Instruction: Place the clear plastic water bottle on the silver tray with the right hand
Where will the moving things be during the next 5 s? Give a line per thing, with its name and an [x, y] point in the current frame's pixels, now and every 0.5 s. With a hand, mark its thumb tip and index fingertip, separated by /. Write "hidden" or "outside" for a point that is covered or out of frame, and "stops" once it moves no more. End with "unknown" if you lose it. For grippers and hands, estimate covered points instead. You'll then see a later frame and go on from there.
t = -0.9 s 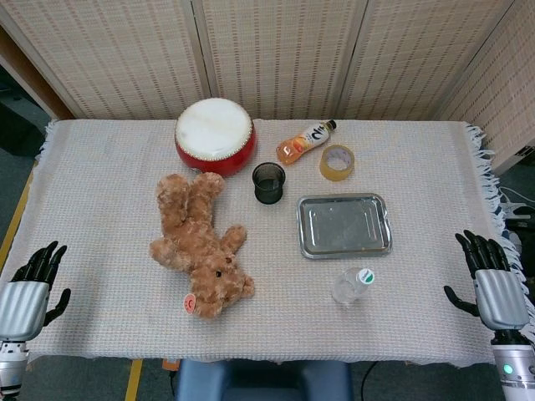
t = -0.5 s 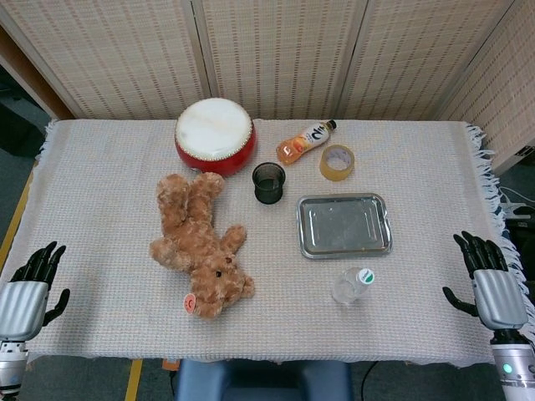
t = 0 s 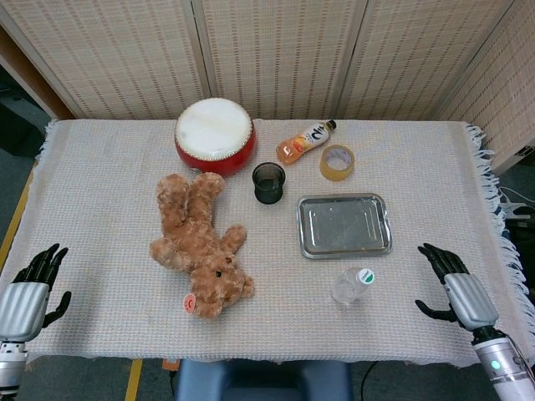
clear plastic water bottle: [352, 285] [352, 285] [351, 284] [350, 285] [359, 257] [376, 238] [362, 237] [379, 223] [378, 234] [367, 234] [353, 227]
right robot hand: [416, 302]/[419, 247] [370, 307]/[363, 252] [354, 300]/[344, 253] [343, 296]/[337, 271] [348, 269]/[346, 249] [371, 252]/[364, 225] [354, 246]/[354, 226] [366, 233]/[369, 212] [373, 247]/[367, 222] [355, 244]/[355, 224] [339, 239]/[340, 218]

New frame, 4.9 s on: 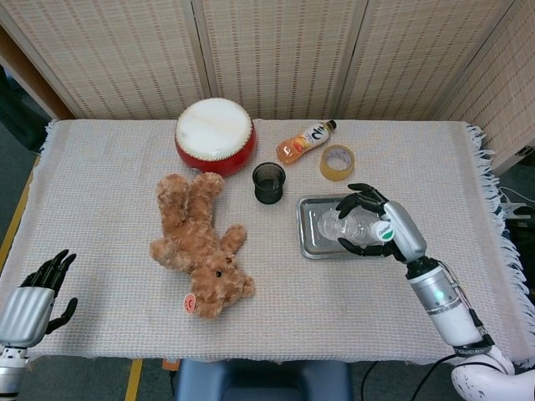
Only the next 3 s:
left robot hand: [74, 299]/[75, 255] [75, 300]/[76, 255] [77, 301]/[78, 256] [81, 301]/[84, 258] stops
right robot hand: [339, 239]/[339, 217] [341, 240]/[342, 221] [341, 241]/[340, 221] [346, 228]/[346, 210] [341, 225]/[340, 208] [349, 227]/[347, 186] [388, 236]/[387, 186]

